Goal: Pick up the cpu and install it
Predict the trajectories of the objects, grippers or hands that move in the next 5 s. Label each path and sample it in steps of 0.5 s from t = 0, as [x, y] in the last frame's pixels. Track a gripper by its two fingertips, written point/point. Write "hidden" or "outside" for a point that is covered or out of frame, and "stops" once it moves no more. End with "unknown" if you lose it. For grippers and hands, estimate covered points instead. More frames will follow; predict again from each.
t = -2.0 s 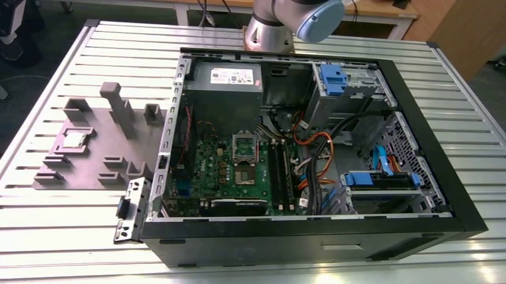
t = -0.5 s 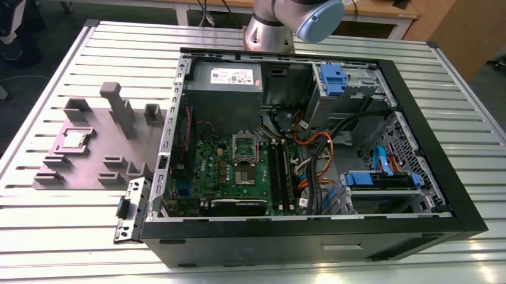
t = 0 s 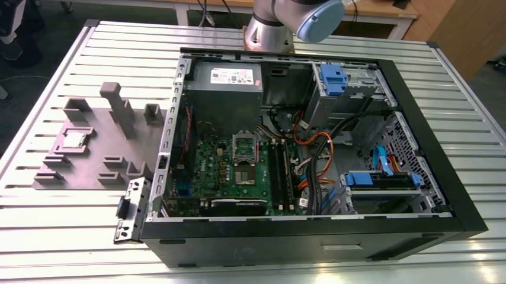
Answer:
gripper: [19, 62]/[19, 62] [19, 63]/[19, 63] [20, 64]/[19, 64] [20, 64]/[19, 64] [25, 65]/[14, 64] [32, 67]/[6, 66] [36, 70]/[2, 69] [38, 74]/[4, 74] stops

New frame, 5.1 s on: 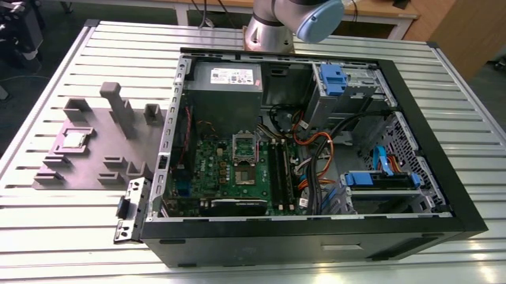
gripper: [39, 76]/[5, 76] [40, 77]/[6, 76] [40, 77]/[6, 77] [40, 78]/[7, 77] [41, 78]/[7, 78] [42, 80]/[9, 80] [42, 81]/[9, 80] [43, 81]/[10, 81] stops

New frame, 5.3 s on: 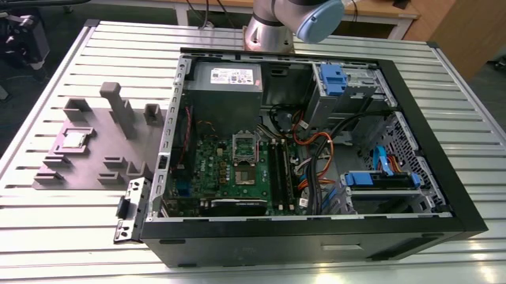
gripper: [45, 85]/[13, 84] [46, 85]/[13, 85] [46, 86]/[14, 86] [47, 87]/[14, 86] [47, 87]/[15, 87] [48, 88]/[15, 88] [48, 88]/[16, 88] [49, 89]/[17, 89] [50, 91]/[18, 91] [52, 96]/[21, 96] [54, 101]/[23, 101]

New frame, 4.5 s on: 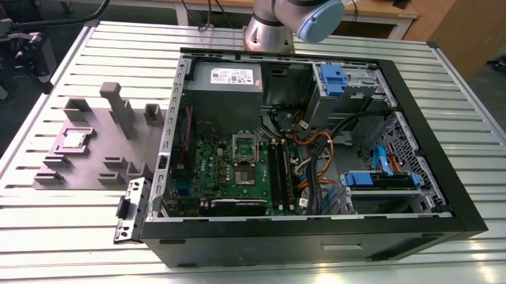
gripper: [52, 96]/[21, 96] [54, 101]/[23, 101] [55, 103]/[25, 103] [56, 103]/[25, 103] [56, 103]/[25, 103] [56, 103]/[25, 103] [59, 102]/[19, 102] [63, 104]/[19, 104] [67, 108]/[23, 108] [69, 112]/[28, 112] [71, 115]/[33, 115]

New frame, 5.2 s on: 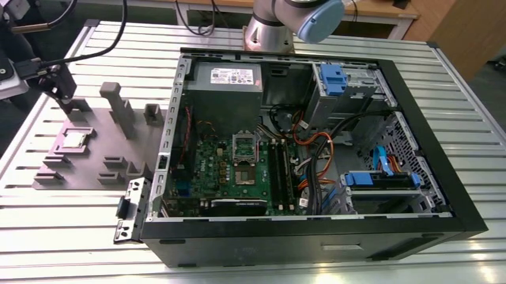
gripper: [72, 115]/[34, 115] [75, 118]/[38, 118] [77, 120]/[40, 122] [80, 124]/[43, 125] [83, 129]/[47, 130] [84, 130]/[48, 131] [84, 130]/[48, 131] [84, 130]/[48, 131] [85, 132]/[49, 134] [87, 135]/[52, 137] [91, 138]/[57, 140]

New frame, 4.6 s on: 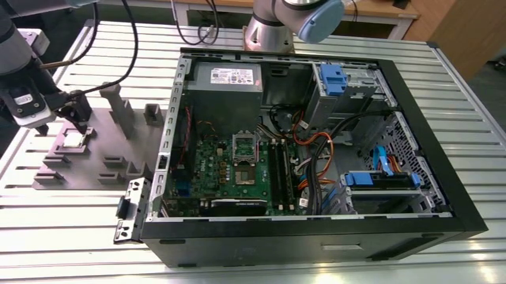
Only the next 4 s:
gripper: [88, 135]/[53, 137] [91, 139]/[57, 140] [93, 141]/[60, 142] [95, 143]/[62, 144] [94, 143]/[63, 144] [92, 144]/[66, 145] stops

